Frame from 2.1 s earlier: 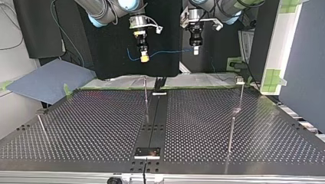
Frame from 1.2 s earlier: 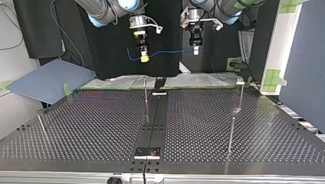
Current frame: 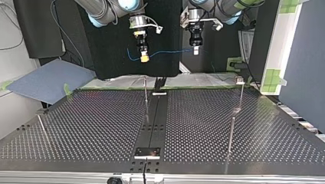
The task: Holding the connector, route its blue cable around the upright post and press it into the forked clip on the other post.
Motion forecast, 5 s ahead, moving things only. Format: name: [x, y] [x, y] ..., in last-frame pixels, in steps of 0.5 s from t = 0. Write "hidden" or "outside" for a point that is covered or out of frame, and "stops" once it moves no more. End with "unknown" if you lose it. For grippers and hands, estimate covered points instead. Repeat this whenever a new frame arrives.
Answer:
robot's right gripper: [145, 58] [145, 58] [145, 58] [145, 58] [145, 58] [145, 58] [145, 58] [145, 58] [151, 55] stops

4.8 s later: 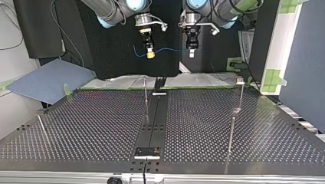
blue cable: [180, 51] [180, 51] [183, 57] [182, 70] [186, 77] [196, 86] [200, 98] [205, 110] [208, 120] [206, 124] [204, 125]
robot's left gripper: [191, 56] [191, 56] [196, 63] [210, 72] [219, 83] [238, 93] [246, 107] [252, 124] [268, 134] [255, 139] [245, 136]
robot's right gripper: [151, 54] [151, 54] [160, 57] [144, 75] [149, 80] [158, 89] [160, 99] [157, 115] [159, 118] [161, 120] [157, 119]

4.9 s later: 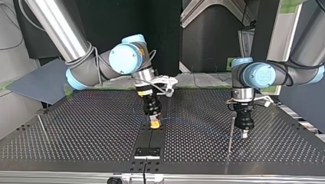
blue cable: [204, 127] [202, 121] [199, 116] [194, 114] [192, 113] [190, 110] [187, 101] [185, 94] [185, 94] [184, 94] [185, 91]
robot's left gripper: [245, 136] [239, 129] [237, 126] [237, 125] [233, 124] stops
robot's right gripper: [157, 121] [157, 110] [155, 99] [145, 94] [134, 88] [130, 80] [130, 64] [126, 52] [124, 58] [125, 58] [127, 53]

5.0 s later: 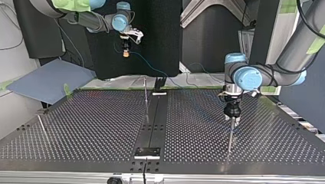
blue cable: [185, 91] [185, 89] [185, 88] [184, 87] [184, 87] [184, 84] stops
robot's left gripper: [232, 122] [232, 121] [234, 120] [228, 114] [226, 111] [227, 109] [229, 101] [238, 96] [251, 97] [264, 108] [282, 120]
robot's right gripper: [127, 53] [126, 51] [122, 57] stops

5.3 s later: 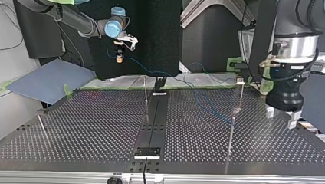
robot's left gripper: [282, 120] [256, 101] [250, 97] [254, 96] [254, 91] [254, 85] [255, 85] [245, 93] [222, 100] [213, 105] [212, 112]

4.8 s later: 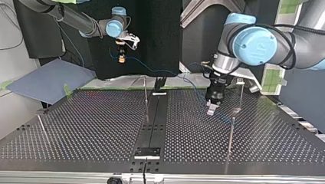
blue cable: [185, 79] [185, 79] [185, 78] [184, 83] [184, 87] [183, 92] [184, 95] [184, 98] [184, 96] [183, 90] [182, 86]
robot's left gripper: [210, 109] [212, 112] [212, 115] [209, 123] [213, 130] [213, 138] [217, 149] [222, 160] [220, 152] [213, 142] [205, 134]

